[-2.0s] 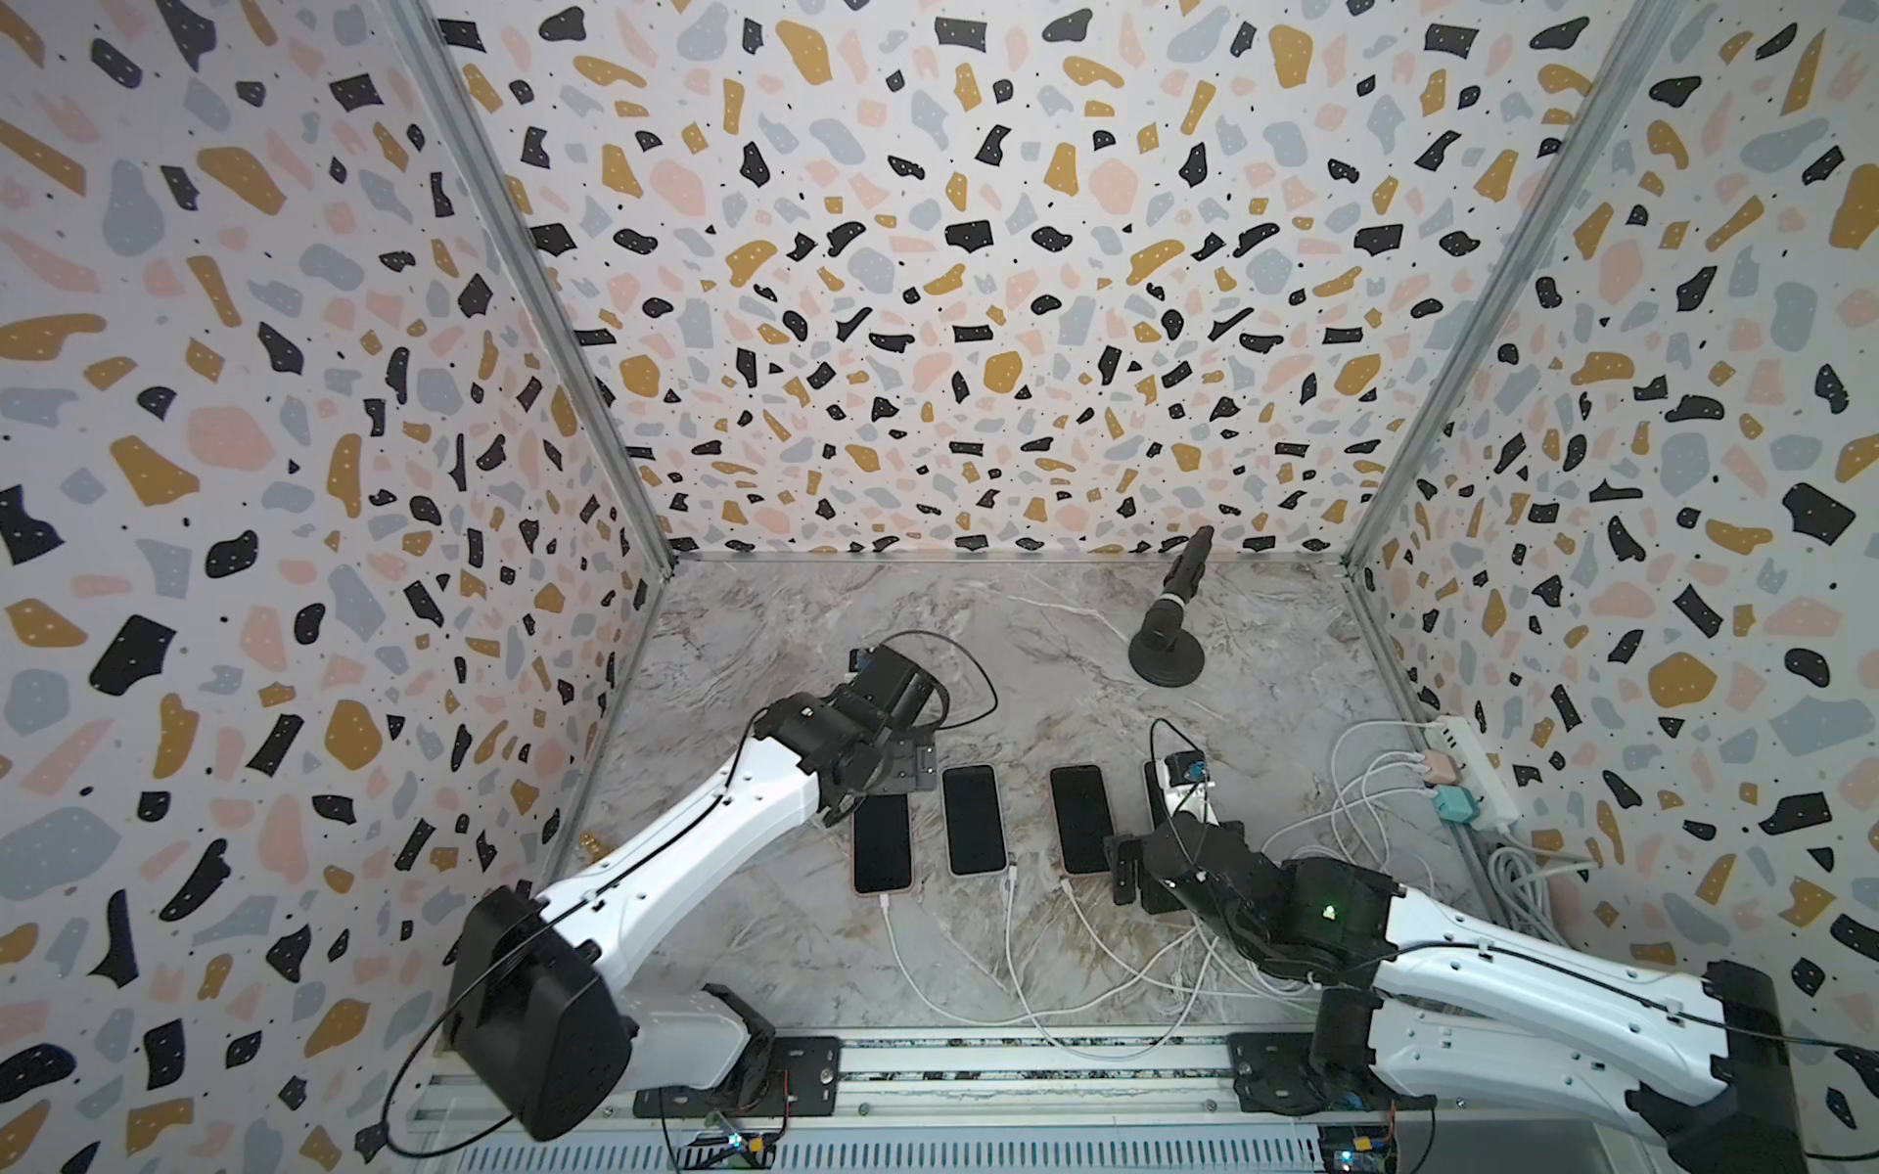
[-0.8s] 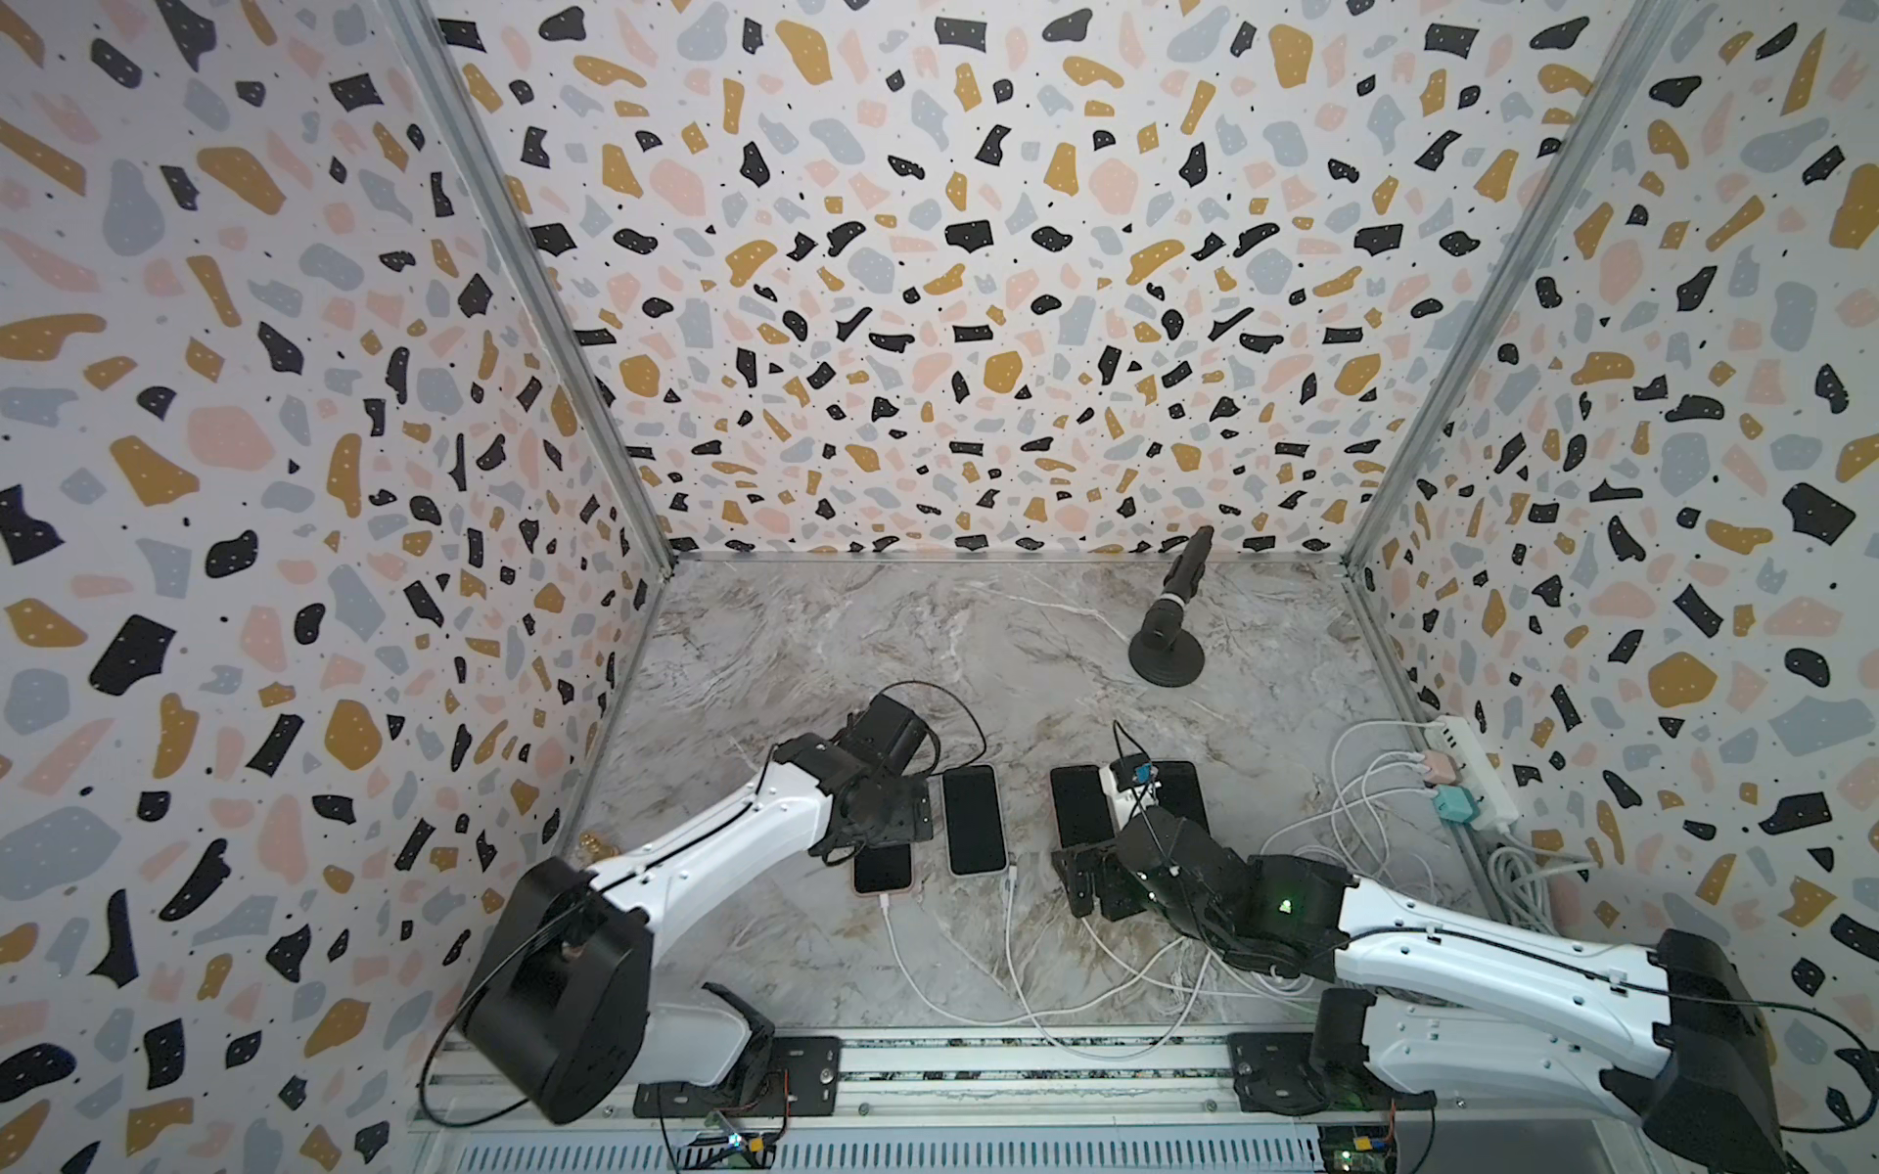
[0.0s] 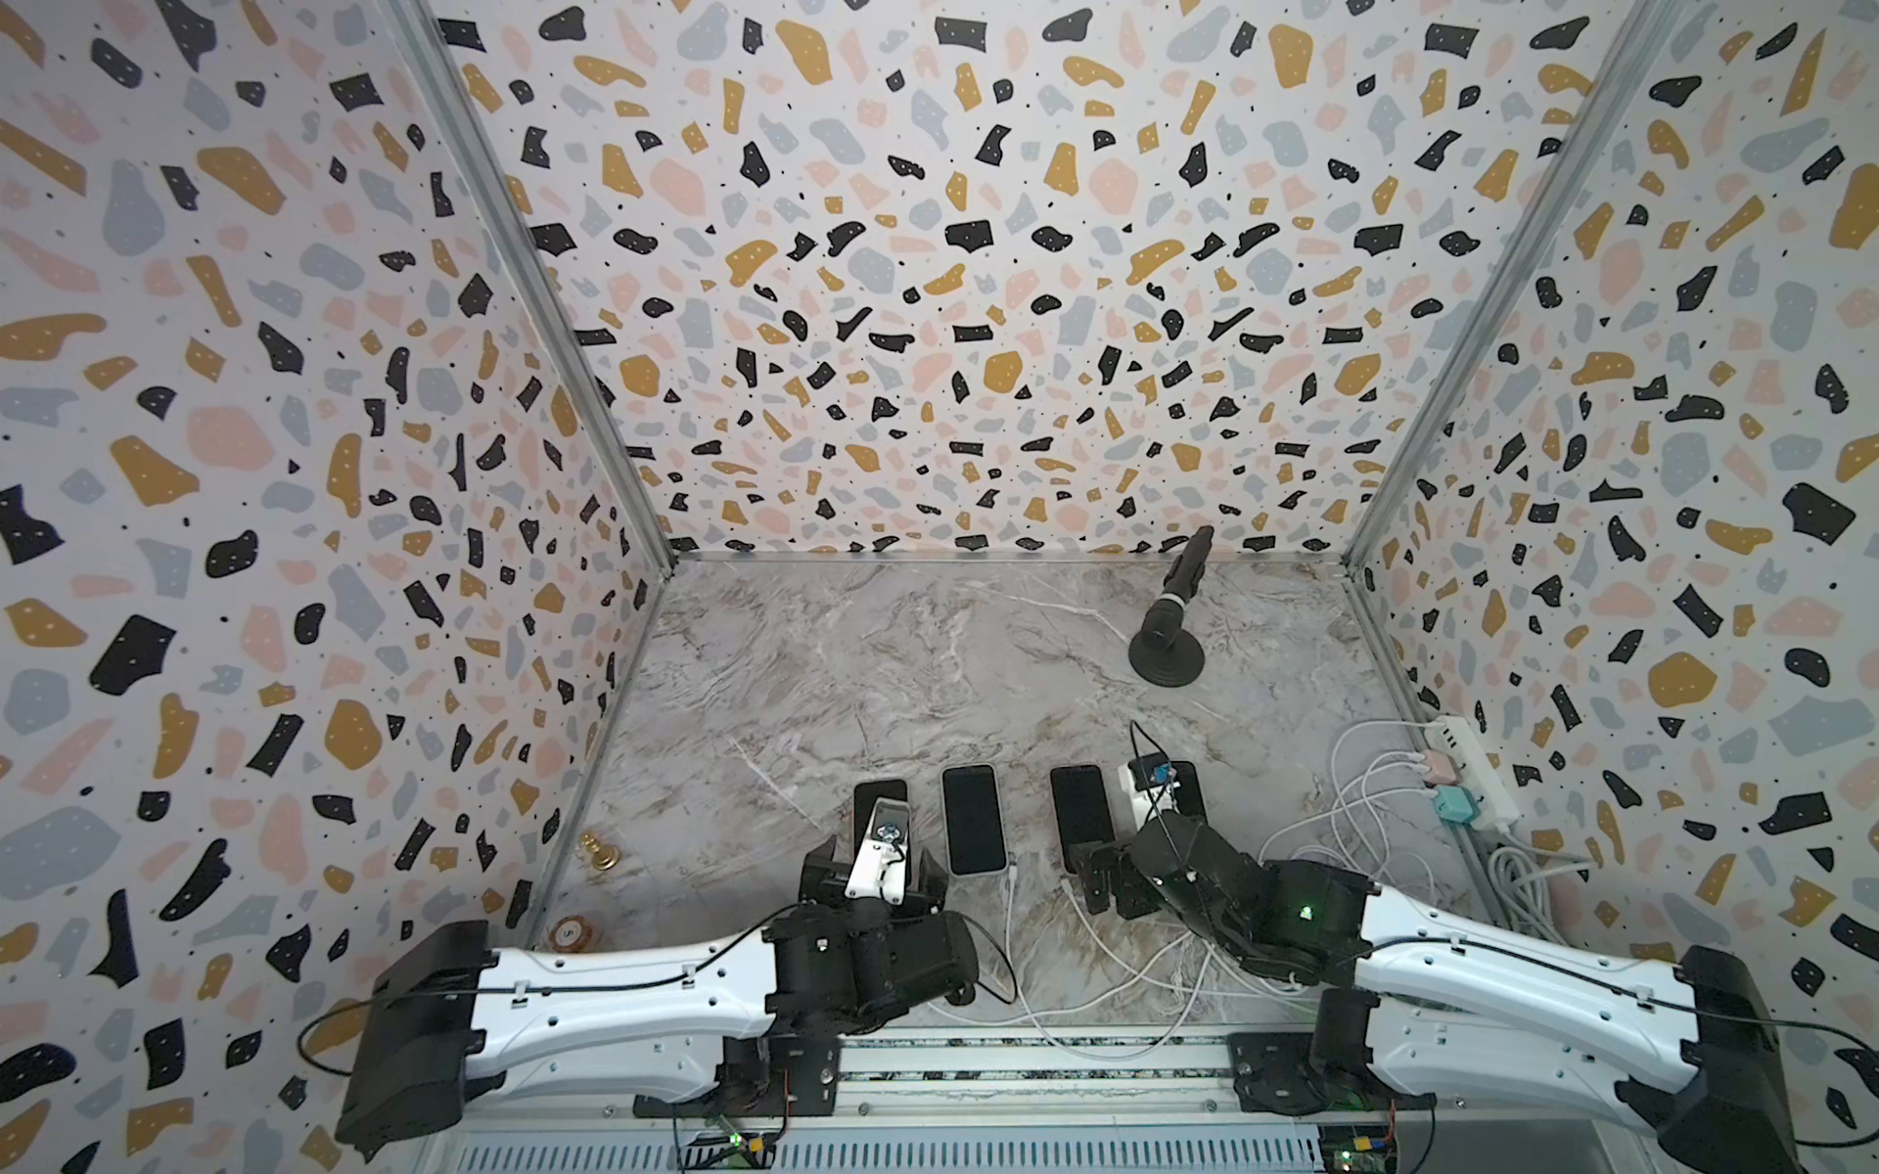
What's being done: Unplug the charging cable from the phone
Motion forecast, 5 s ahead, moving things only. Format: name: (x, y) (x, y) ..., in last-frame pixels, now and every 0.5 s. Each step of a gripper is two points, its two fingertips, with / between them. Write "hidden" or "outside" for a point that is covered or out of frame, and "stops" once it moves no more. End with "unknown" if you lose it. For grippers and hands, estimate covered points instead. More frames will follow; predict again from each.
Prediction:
black smartphone: (881, 836) hidden (881, 836) (881, 836) (881, 836) (880, 836) (878, 836) (879, 836) (881, 821) (877, 797) (876, 795)
robot's left gripper: (835, 839)/(921, 852) (857, 768)/(927, 770) (847, 793)/(926, 793) (843, 825)/(916, 818) (845, 847)/(916, 840) (846, 856)/(914, 850) (852, 854)/(912, 850) (850, 850)/(919, 847) (856, 841)/(912, 840) (847, 792)/(906, 787) (850, 796)/(909, 791)
robot's right gripper: (1072, 851)/(1146, 830) (1082, 853)/(1157, 832) (1089, 855)/(1163, 837) (1078, 862)/(1153, 842) (1068, 856)/(1141, 837) (1063, 856)/(1134, 838) (1058, 859)/(1128, 841) (1058, 859)/(1126, 840) (1060, 860)/(1129, 841) (979, 921)/(1042, 882) (894, 925)/(944, 876)

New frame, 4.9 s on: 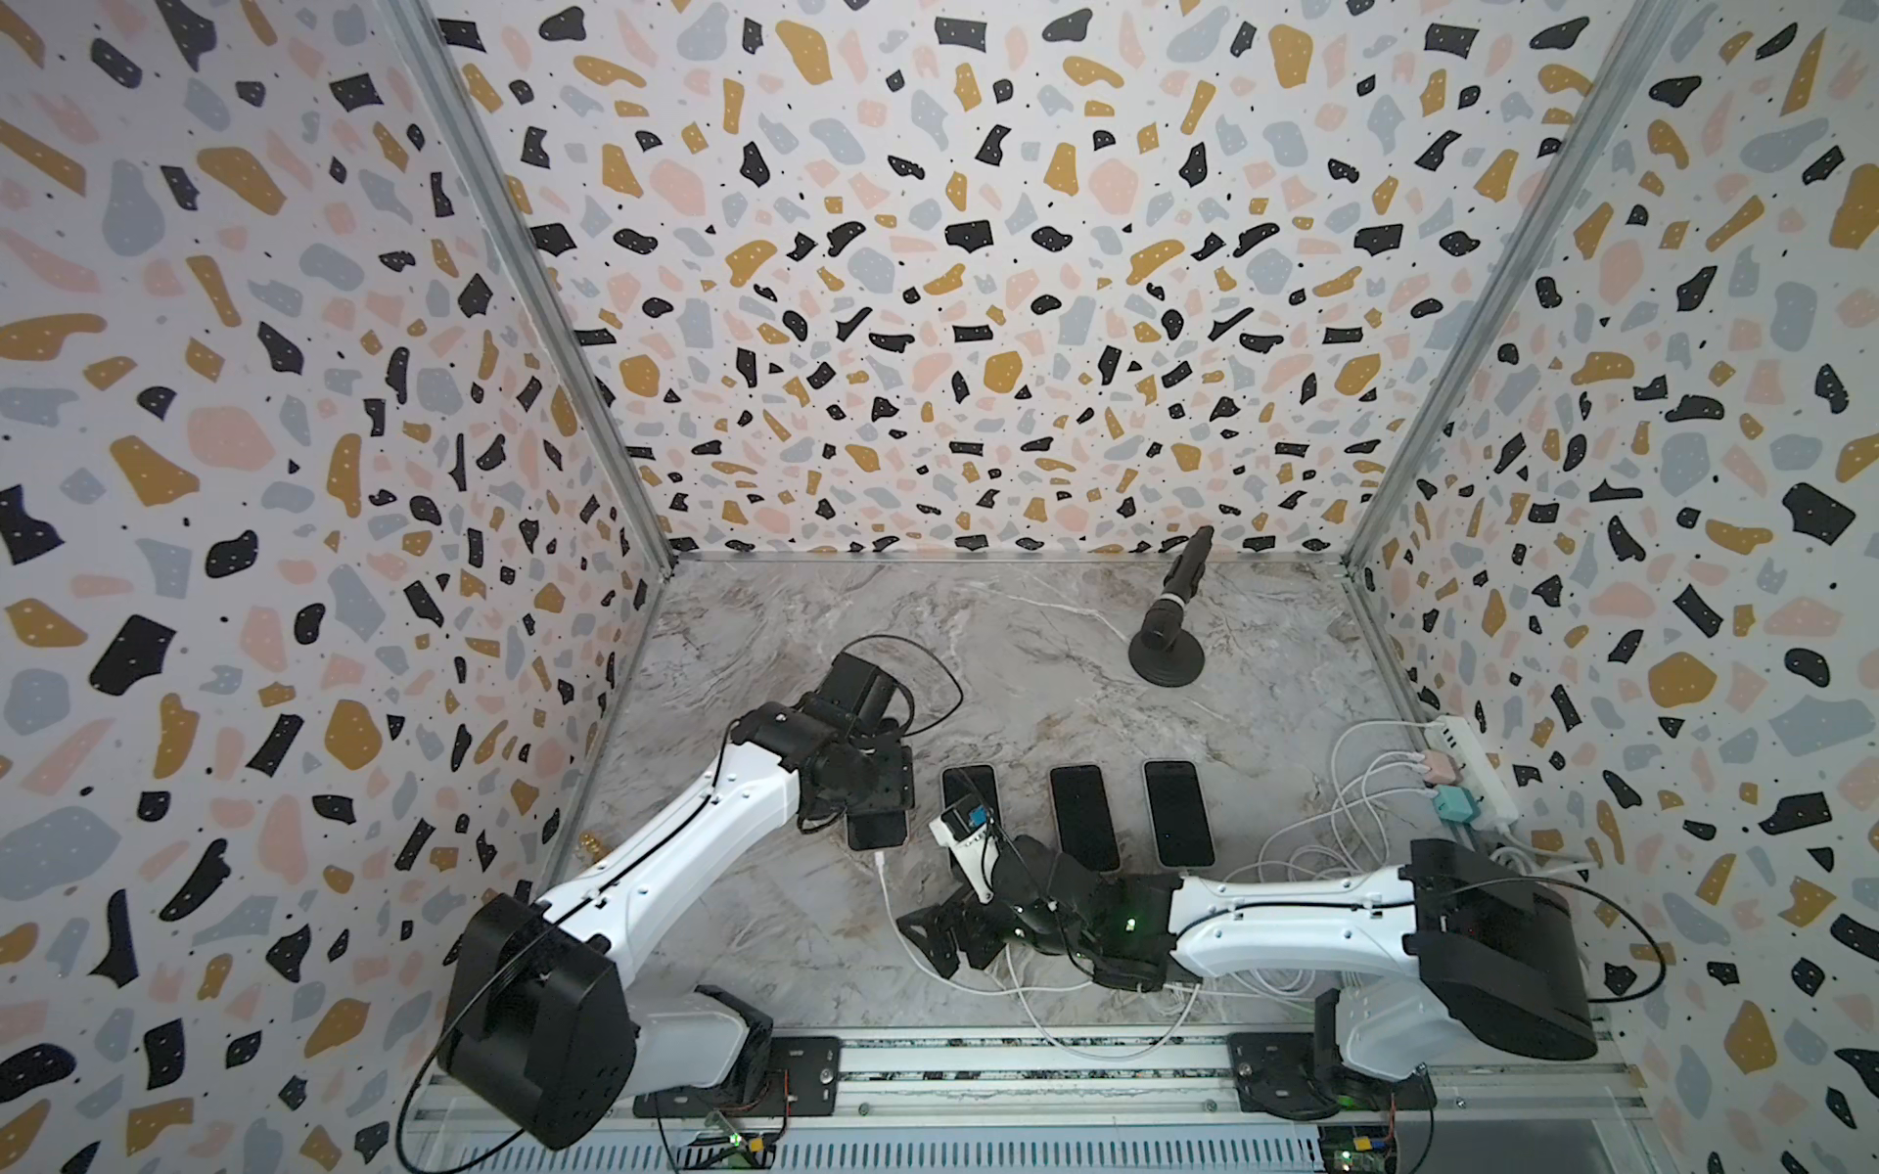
robot's right gripper: (899, 923)/(954, 873) (887, 921)/(927, 879) (877, 918)/(909, 888) (879, 912)/(900, 893) (884, 908)/(896, 897) (889, 907)/(893, 903) (890, 907)/(893, 904) (891, 913)/(893, 910) (898, 928)/(901, 925) (891, 952)/(941, 906) (1030, 824)/(1104, 797)

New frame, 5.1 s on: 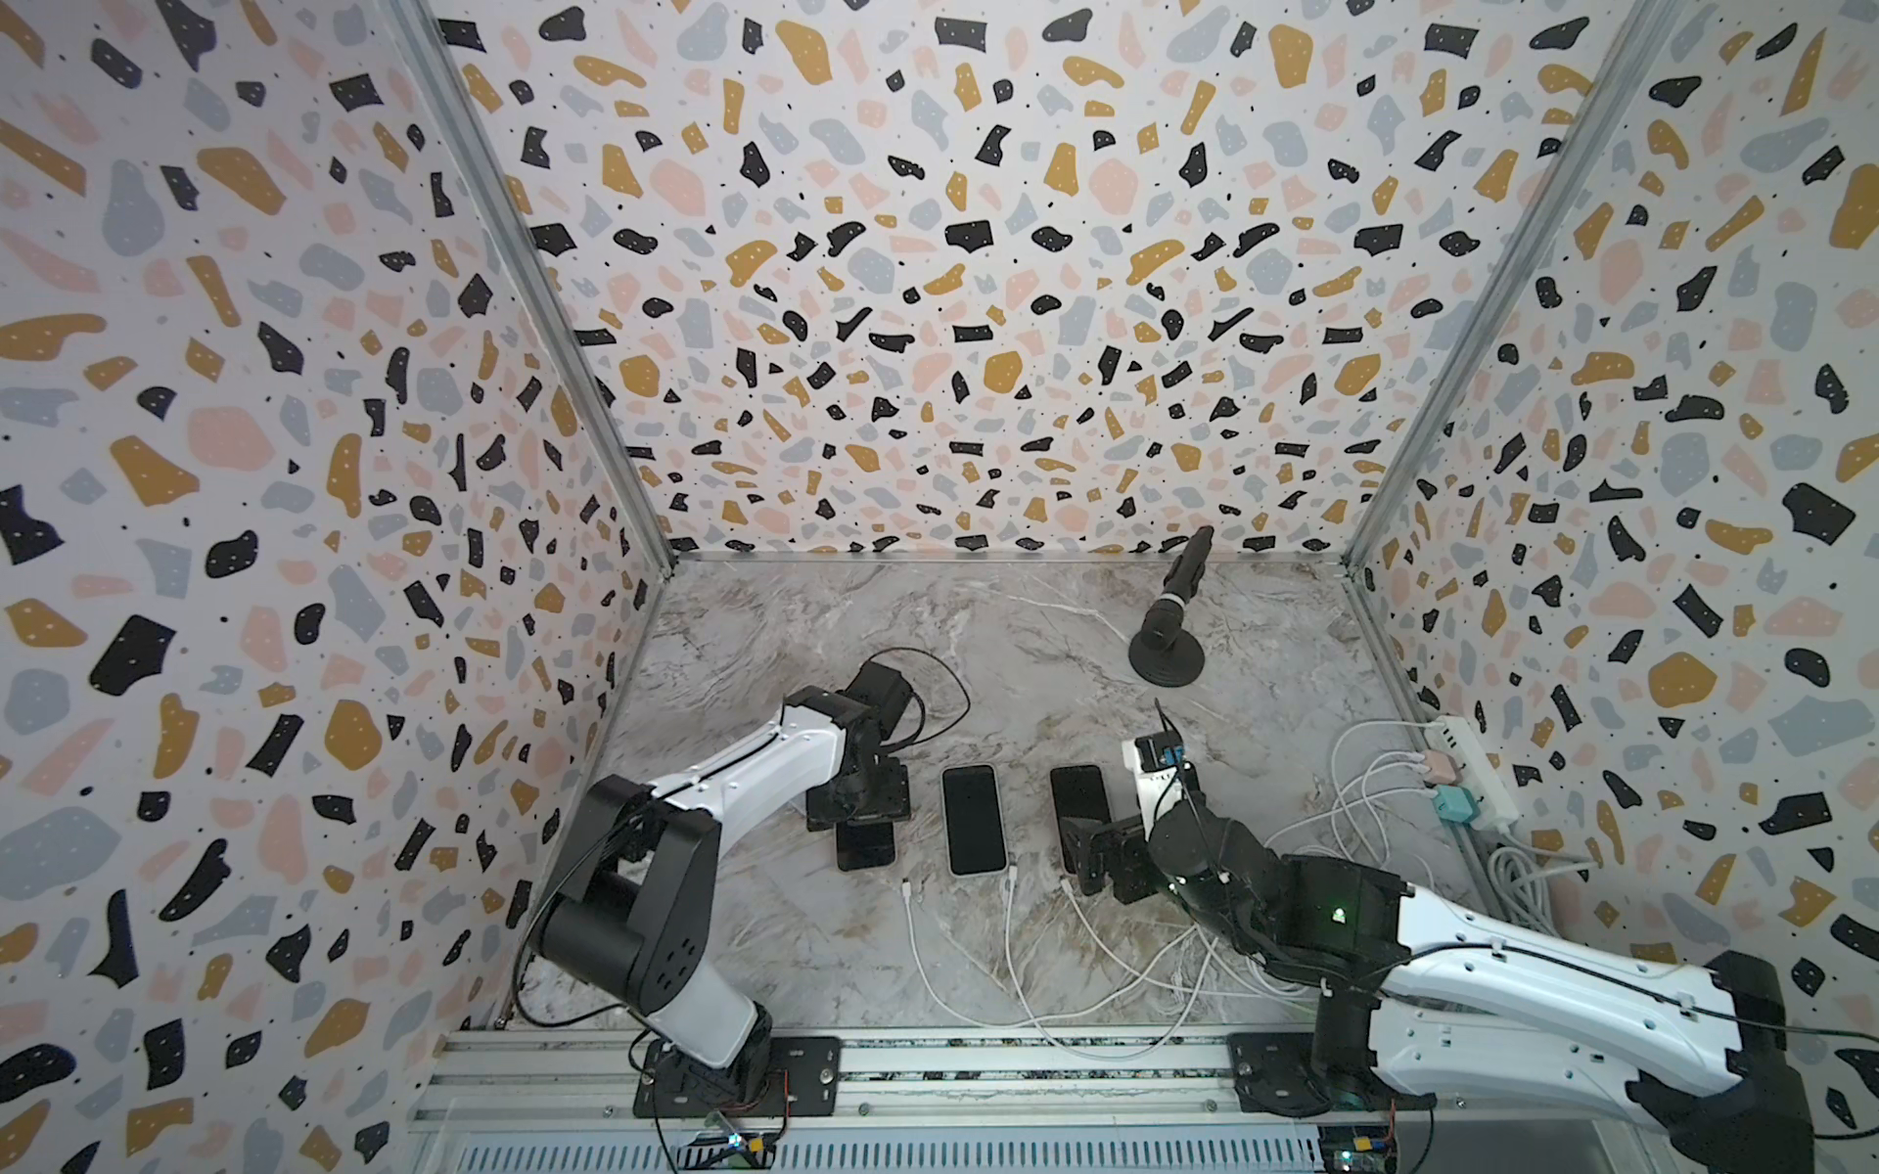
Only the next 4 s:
robot's left gripper: (837, 822)/(894, 816) (827, 821)/(903, 815) (730, 688)/(821, 666) (675, 765)/(756, 742) (706, 745)/(782, 731) (737, 730)/(812, 726) stops
robot's right gripper: (1061, 825)/(1137, 801) (1098, 835)/(1177, 812) (1208, 771)/(1302, 763) (1320, 768)/(1407, 792) (1261, 753)/(1338, 764) (1252, 730)/(1328, 738) stops

